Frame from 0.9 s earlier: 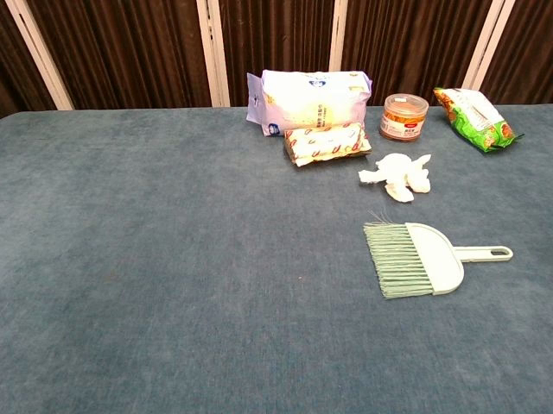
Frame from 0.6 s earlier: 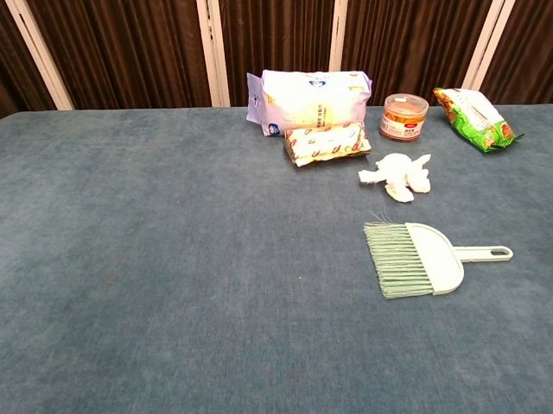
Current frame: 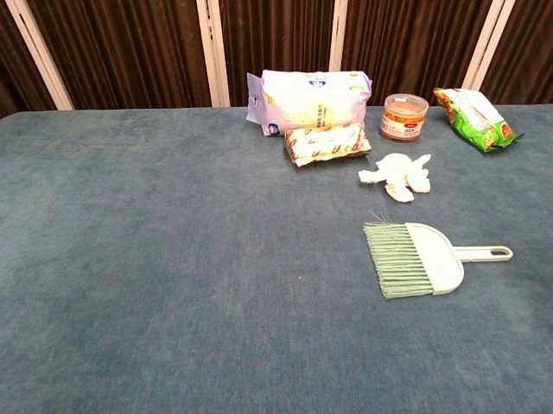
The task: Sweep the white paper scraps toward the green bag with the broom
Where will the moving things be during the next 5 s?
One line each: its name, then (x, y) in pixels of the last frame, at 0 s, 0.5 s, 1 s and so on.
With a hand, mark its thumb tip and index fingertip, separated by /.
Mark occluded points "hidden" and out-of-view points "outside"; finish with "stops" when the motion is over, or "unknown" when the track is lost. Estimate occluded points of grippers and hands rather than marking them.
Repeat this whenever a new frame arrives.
pale green hand broom: (423, 259) (423, 259) (423, 259) (423, 259) (424, 259) (421, 252) (416, 220) (392, 187) (408, 176) (486, 134) (485, 105)
crumpled white paper scrap: (374, 176) (374, 176) (374, 176) (374, 176) (374, 176) (374, 176) (374, 176) hidden hidden (420, 153) (420, 153)
long white paper scrap: (401, 166) (401, 166) (401, 166) (401, 166) (401, 166) (401, 166) (401, 166) hidden hidden (460, 144) (464, 151)
crumpled white paper scrap: (399, 191) (399, 191) (399, 191) (399, 191) (399, 191) (399, 191) hidden (399, 191) hidden (457, 168) (456, 171)
crumpled white paper scrap: (418, 179) (418, 179) (418, 179) (418, 179) (418, 179) (418, 179) (418, 179) (418, 179) hidden (488, 167) (494, 163)
right robot hand: outside (499, 235)/(473, 196) (476, 264)/(457, 236) (485, 263)/(472, 241) (482, 266)/(472, 246) (479, 254)/(472, 235) (474, 209)/(468, 191) (446, 171)/(441, 155) (459, 160)/(454, 145) outside (532, 74)/(524, 53)

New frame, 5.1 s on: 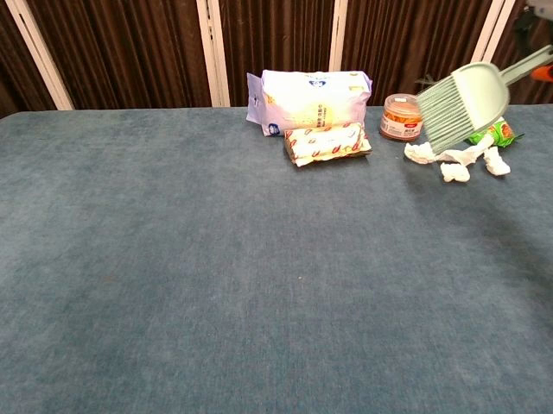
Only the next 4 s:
pale green hand broom: (471, 103) (444, 144) (463, 150) (551, 119) (537, 105) (449, 168) (375, 238) (387, 256) (387, 256)
crumpled white paper scrap: (420, 153) hidden (428, 150) (467, 135) (468, 136) (468, 136) hidden (468, 136) (468, 136)
long white paper scrap: (466, 153) (467, 153) (472, 153) (493, 152) (495, 155) (495, 155) hidden (495, 155) (495, 155)
crumpled white paper scrap: (455, 173) (455, 173) (459, 171) (479, 166) (480, 167) hidden hidden (480, 167) (480, 167)
crumpled white paper scrap: (496, 162) (499, 164) (502, 163) (514, 161) (520, 166) (520, 166) hidden hidden (520, 166)
right robot hand: (532, 74)/(524, 53) (493, 115)/(486, 100) (492, 129)/(486, 117) outside outside (516, 141)/(509, 122) (434, 215)/(427, 196) (481, 220)/(429, 153) (551, 200)/(513, 134)

